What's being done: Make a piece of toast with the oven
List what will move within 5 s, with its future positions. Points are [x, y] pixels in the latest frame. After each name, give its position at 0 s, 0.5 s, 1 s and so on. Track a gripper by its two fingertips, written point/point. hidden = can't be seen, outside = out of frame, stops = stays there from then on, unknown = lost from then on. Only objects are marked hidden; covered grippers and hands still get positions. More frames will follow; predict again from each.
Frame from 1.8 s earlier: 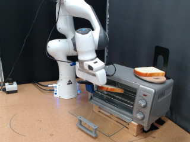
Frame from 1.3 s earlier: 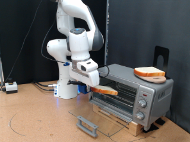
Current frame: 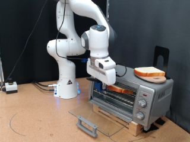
slice of bread: [120, 88] [118, 91] [117, 92] [119, 91] [120, 89] [121, 89] [121, 90] stops
black fork with blue grip block: [101, 85] [95, 89] [90, 91] [93, 89] [96, 87] [96, 87] [89, 88] [82, 89] [82, 83] [86, 75] [90, 66]
gripper: [103, 88]/[98, 85] [95, 94]/[90, 91] [91, 95]/[86, 92] [95, 93]/[90, 90] [98, 90]/[93, 87] [101, 90]/[96, 87] [91, 92]/[86, 90] [83, 92]/[79, 90] [84, 87]/[80, 85] [87, 71]/[82, 70] [93, 68]/[88, 66]

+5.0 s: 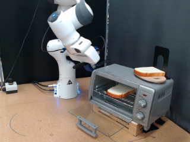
black fork with blue grip block: [90, 66] [100, 65] [110, 63] [116, 64] [118, 65] stops
gripper: [93, 68]/[88, 66] [105, 64]/[99, 63] [114, 62]/[108, 62] [119, 67]/[114, 66] [123, 66]/[115, 65] [124, 59]/[112, 59] [121, 56]/[110, 56] [111, 59]/[101, 59] [105, 61]/[96, 60] [92, 67]/[85, 64] [83, 69]/[77, 67]

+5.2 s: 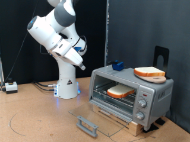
gripper: [83, 69]/[77, 67] [83, 70]/[77, 66] [81, 70]/[80, 61] [78, 70]/[81, 56] [74, 72]/[77, 56] [65, 82]/[69, 65] [61, 86]/[66, 69] [50, 96]/[56, 79] [45, 103]/[51, 86] [46, 105]/[51, 88] [47, 116]/[53, 101]

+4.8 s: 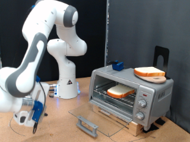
glass oven door with grey handle: [99, 119] [99, 119] [99, 119] [100, 116] [101, 111] [105, 103] [110, 96] [114, 93] stops
gripper: [47, 114]/[52, 98] [50, 115]/[55, 99] [62, 114]/[65, 99] [72, 113]/[75, 98] [75, 101]/[75, 87] [81, 93]/[80, 78] [87, 87]/[86, 72] [91, 84]/[91, 70] [78, 88]/[81, 74] [80, 88]/[81, 73] [92, 99]/[95, 83]

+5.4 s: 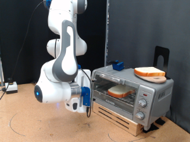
gripper: [94, 99]/[95, 83] [107, 107]/[108, 90] [113, 110]/[114, 92] [121, 117]/[122, 99] [128, 125]/[131, 107] [132, 125]/[134, 107] [135, 125]/[138, 108] [137, 124]/[139, 108] [139, 119]/[140, 113] [140, 117]/[140, 115] [140, 117]/[139, 115]

